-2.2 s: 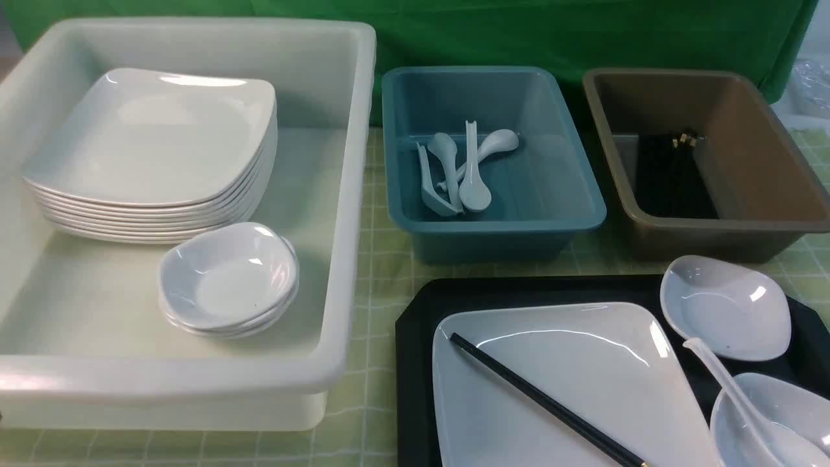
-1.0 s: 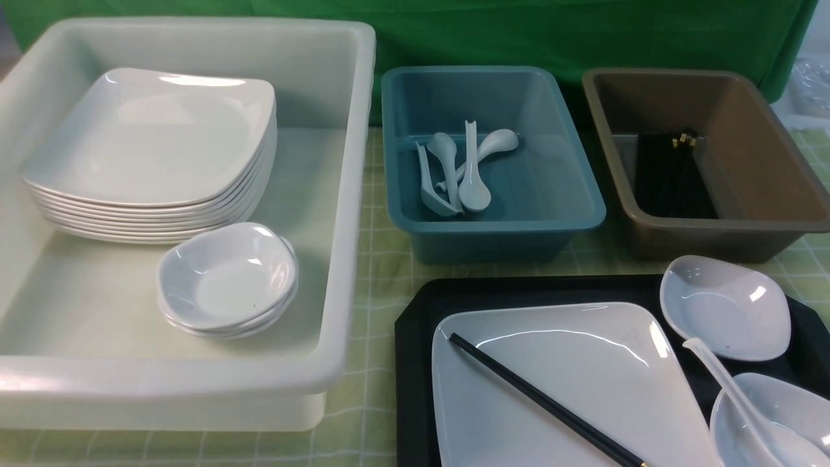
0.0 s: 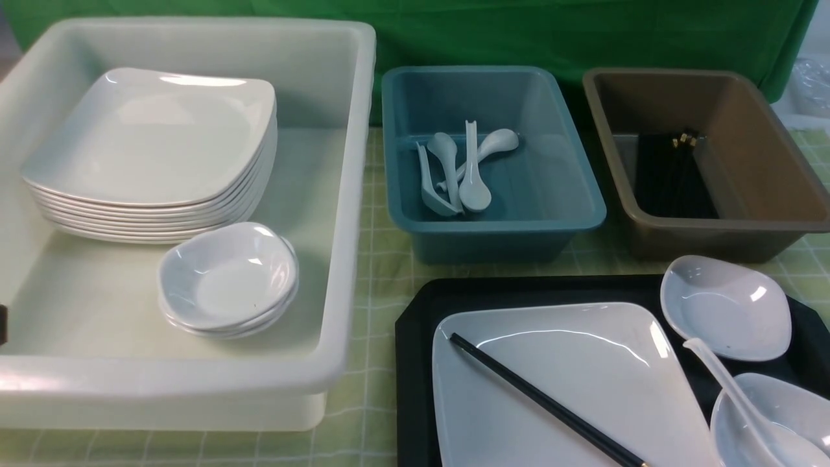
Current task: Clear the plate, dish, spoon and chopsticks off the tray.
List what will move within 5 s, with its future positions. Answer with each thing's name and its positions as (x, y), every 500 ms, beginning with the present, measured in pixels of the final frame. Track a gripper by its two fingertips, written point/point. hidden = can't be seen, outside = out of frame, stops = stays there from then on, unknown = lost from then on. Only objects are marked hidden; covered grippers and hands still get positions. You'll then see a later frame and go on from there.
white soup spoon: (763, 415) (763, 415) (763, 415) (742, 356) (716, 282) (540, 136) (501, 158) (500, 192) stops
black chopsticks: (551, 403) (551, 403) (551, 403) (553, 403) (556, 403) (556, 403) (556, 403) (556, 403) (556, 403) (559, 402) (630, 302)
robot's left gripper: outside (143, 336)/(144, 337) (394, 391)/(394, 391) (403, 371)/(404, 371) (398, 255)/(399, 255) (274, 184)/(274, 184) (213, 270)/(213, 270) (193, 374)/(194, 374) (217, 403)/(218, 403) (255, 435)/(255, 435) (265, 376)/(266, 376)
robot's right gripper: outside (736, 336)/(776, 330) (685, 348)/(732, 333) (687, 370)/(710, 362) (678, 186)/(692, 183) (489, 8)/(502, 5) (458, 88)/(489, 81) (578, 106)/(582, 105) (550, 352)/(576, 321) (559, 436)/(585, 405) (599, 359)/(609, 349)

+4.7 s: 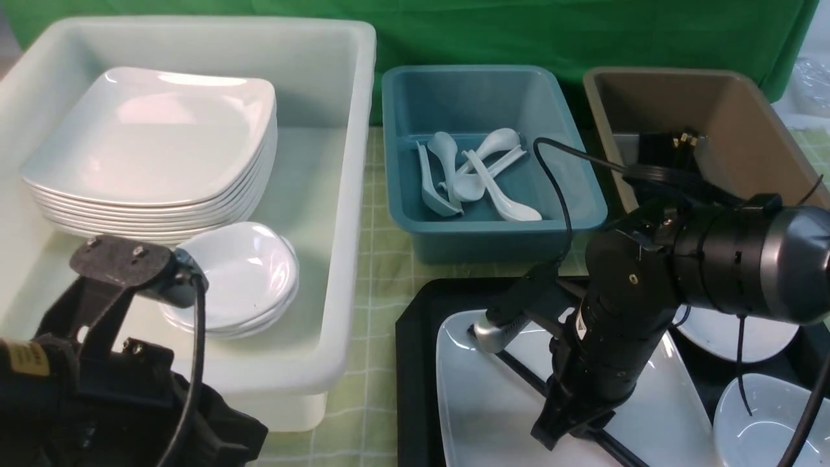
black chopsticks: (560, 401) (676, 236) (713, 80) (684, 142) (668, 175) stops
small white dish: (779, 429) (779, 429) (779, 429) (779, 429) (779, 429) (781, 429) (787, 425) (787, 421) (695, 367) (480, 241) (266, 114)
robot's left gripper: (255, 436)/(256, 436) (298, 289)/(299, 289) (535, 177)/(535, 177) (525, 234)/(525, 234) (471, 293)/(471, 293) (401, 356)/(401, 356) (378, 370)/(378, 371) (378, 361)/(378, 361) (378, 361)/(378, 361) (267, 260)/(267, 260) outside
robot's right gripper: (570, 423)/(578, 413) (643, 201)/(656, 194) (700, 67)/(714, 66) (684, 153)/(720, 149) (773, 291)/(803, 287) (703, 372)/(772, 386) (720, 406)/(754, 413) (723, 423)/(747, 425) (753, 369)/(762, 370) (677, 200)/(684, 200) (260, 100)/(268, 97)

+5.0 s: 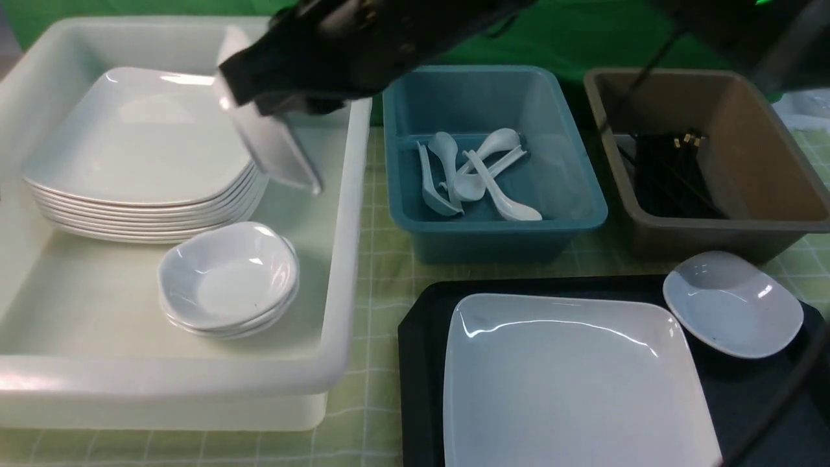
small white dish: (266, 114) (233, 221) (227, 264) (226, 272) stops
small white dish: (733, 305) (733, 305) (733, 305) (733, 305) (733, 305) (738, 308) (708, 283) (452, 148) (251, 135) (222, 227) (218, 271)
robot's left gripper: outside outside (17, 223)/(18, 223) (230, 368)/(230, 368) (294, 359)/(294, 359) (292, 358)/(293, 358) (292, 342)/(292, 343) (273, 211)/(273, 211) (26, 147)/(27, 147) (30, 145)/(30, 145) (132, 161)/(132, 161)
robot's right gripper: (260, 100)/(268, 97) (220, 239)/(228, 233) (267, 228)/(293, 201) (713, 216)/(725, 209) (724, 348)/(767, 322) (710, 352)/(738, 334) (712, 302)/(718, 298) (542, 125)/(548, 121) (224, 162)/(230, 156) (209, 268)/(236, 241) (463, 177)/(468, 172)

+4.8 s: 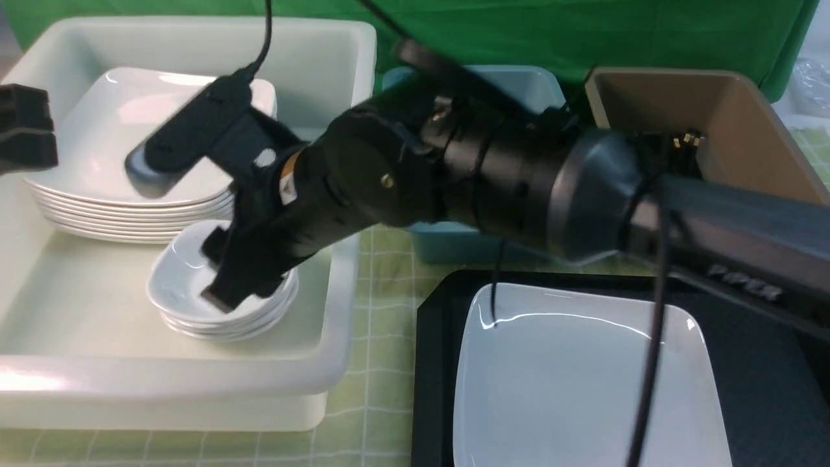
white square plate: (587, 388) (587, 388) (587, 388) (612, 393) (641, 395) (660, 395) (677, 395) (690, 395) (703, 396) (673, 365) (477, 222)
robot's left gripper: (40, 144)/(41, 144) (349, 267)/(349, 267) (433, 306)/(434, 306) (427, 304)/(427, 304) (453, 302)/(453, 302) (538, 271)/(542, 272) (522, 308)/(566, 326) (557, 324)/(586, 338) (597, 313)/(608, 317) (612, 251)/(615, 252) (527, 78)/(530, 79)
robot's right gripper: (212, 271)/(251, 227) (763, 246)/(766, 246) outside outside outside outside outside outside outside outside outside

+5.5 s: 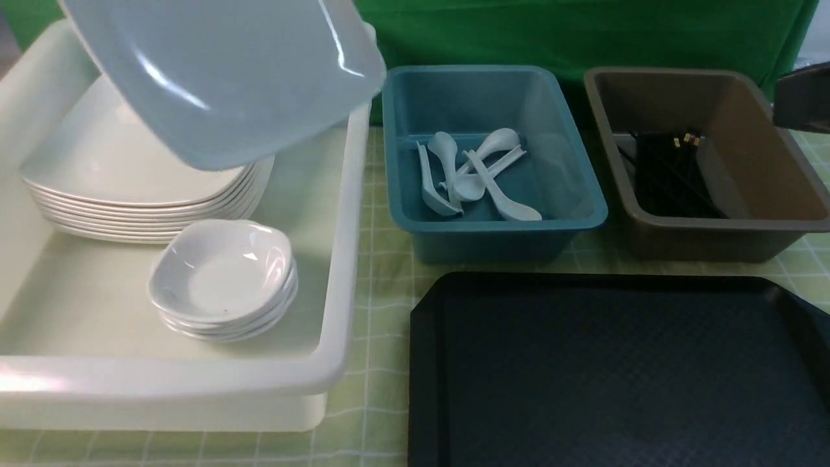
white square plate: (220, 39) (156, 86) (133, 114) (142, 127) (149, 134) stops
robot's left gripper: outside outside outside outside/(28, 133) outside outside outside (61, 350)/(61, 350) (58, 347)/(58, 347) (48, 347)/(48, 348) outside
robot's right gripper: (781, 98)/(783, 97) (534, 161)/(538, 159) (483, 149)/(486, 148) (482, 146)/(486, 144) (468, 85)/(473, 84) outside outside outside outside outside outside

